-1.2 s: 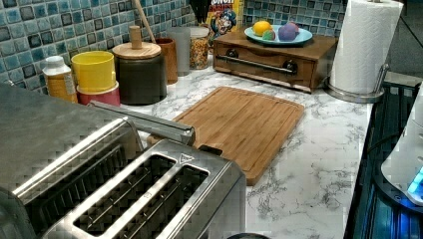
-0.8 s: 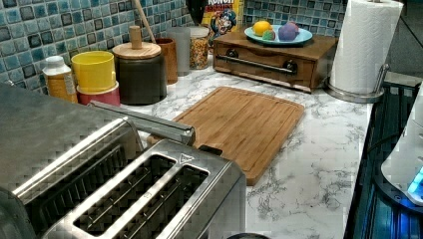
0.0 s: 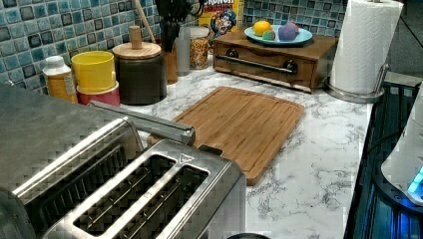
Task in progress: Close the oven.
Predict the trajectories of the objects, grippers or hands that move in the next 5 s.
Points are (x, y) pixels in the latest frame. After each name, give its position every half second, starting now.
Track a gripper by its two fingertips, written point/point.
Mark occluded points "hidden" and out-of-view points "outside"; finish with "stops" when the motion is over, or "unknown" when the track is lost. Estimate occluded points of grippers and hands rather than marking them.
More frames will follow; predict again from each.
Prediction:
toaster oven door: (122, 145) (122, 145) (122, 145) (122, 145) (122, 145) (122, 145) (120, 143) (116, 138) (108, 133) (96, 133) (83, 137)
black robot gripper: (165, 52)/(170, 53) (158, 80)/(163, 82) (151, 109)/(157, 111) (147, 118)/(153, 120) (144, 126)/(150, 128) (143, 128)/(149, 130) (141, 125)/(147, 127) (134, 113)/(140, 115) (117, 99)/(123, 101) (89, 98)/(96, 100) (61, 104)/(68, 106)

